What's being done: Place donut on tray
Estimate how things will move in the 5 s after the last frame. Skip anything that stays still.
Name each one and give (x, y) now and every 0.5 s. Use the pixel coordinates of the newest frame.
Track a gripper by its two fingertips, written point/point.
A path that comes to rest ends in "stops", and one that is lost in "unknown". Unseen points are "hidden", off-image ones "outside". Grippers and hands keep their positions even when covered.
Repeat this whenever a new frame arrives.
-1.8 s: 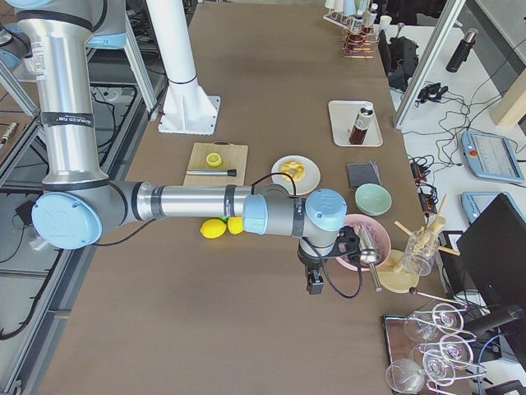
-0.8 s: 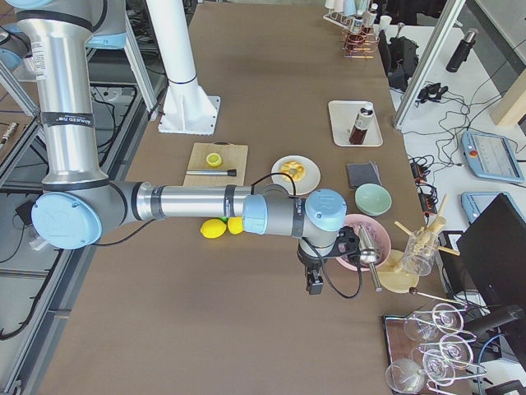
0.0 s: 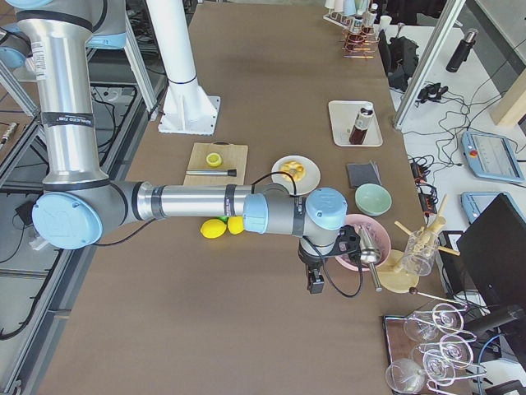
white plate: (296, 175) (296, 175) (296, 175) (296, 175) (296, 175) (296, 175) (296, 175) (299, 164) (306, 136) (313, 107) (299, 66)
golden twisted donut: (292, 171) (292, 171) (292, 171) (292, 171) hidden hidden hidden (295, 160) (302, 132) (310, 104) (298, 63)
left gripper: (316, 293)/(314, 289) (312, 274)/(310, 270) (308, 254)/(307, 250) (303, 235)/(302, 230) (291, 210)/(291, 205) (287, 202)/(288, 197) (286, 199)/(287, 194) (288, 184)/(288, 179) (293, 152)/(294, 148) (299, 119)/(299, 116) (284, 74)/(284, 71)

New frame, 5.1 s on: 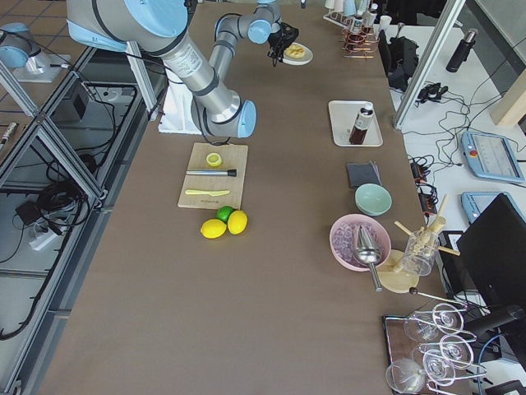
white plate: (295, 54) (295, 49) (294, 44) (294, 39) (295, 37) (296, 35) (297, 34) (297, 32) (304, 36) (314, 43) (343, 74)
golden twisted donut: (294, 51) (295, 46) (295, 41) (295, 36) (296, 35) (298, 33) (297, 31) (294, 30) (300, 35) (308, 41) hidden
left gripper: (279, 61)/(279, 58) (279, 55)/(279, 52) (279, 49)/(279, 46) (279, 43)/(279, 40) (280, 42)/(280, 39) (281, 40)/(281, 37) (279, 40)/(279, 37) (276, 43)/(274, 38) (284, 49)/(281, 45) (295, 57)/(290, 54) (326, 109)/(325, 106)
right gripper: (302, 8)/(304, 7) (299, 13)/(300, 11) (295, 17)/(297, 15) (292, 22)/(293, 19) (291, 23)/(293, 21) (291, 25)/(292, 22) (291, 26)/(292, 23) (292, 26)/(293, 22) (298, 30)/(299, 27) (306, 35)/(306, 32) (331, 65)/(331, 62)

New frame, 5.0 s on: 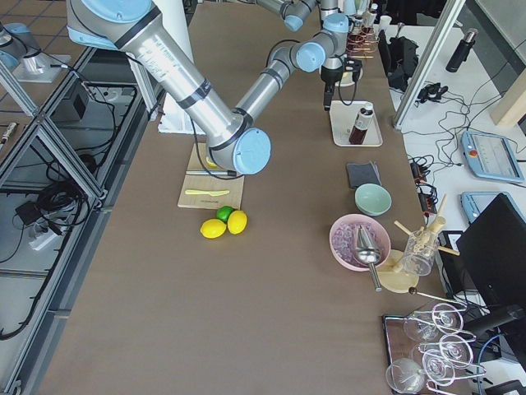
white plate: (344, 75) (353, 90) (361, 105) (361, 109) (359, 112) stops
golden twisted donut: hidden hidden (357, 105) (355, 108) (352, 111) stops
left gripper: (327, 110)/(326, 107) (330, 157)/(329, 154) (333, 205)/(332, 201) (335, 231)/(333, 227) (336, 254)/(333, 250) (337, 277)/(334, 274) (332, 287)/(329, 284) (327, 298)/(324, 294) (322, 307)/(319, 303) stops
right gripper: (331, 66)/(332, 63) (338, 81)/(339, 77) (345, 95)/(347, 92) (340, 86)/(342, 83) (334, 74)/(335, 71) (327, 62)/(329, 59) outside outside outside outside outside

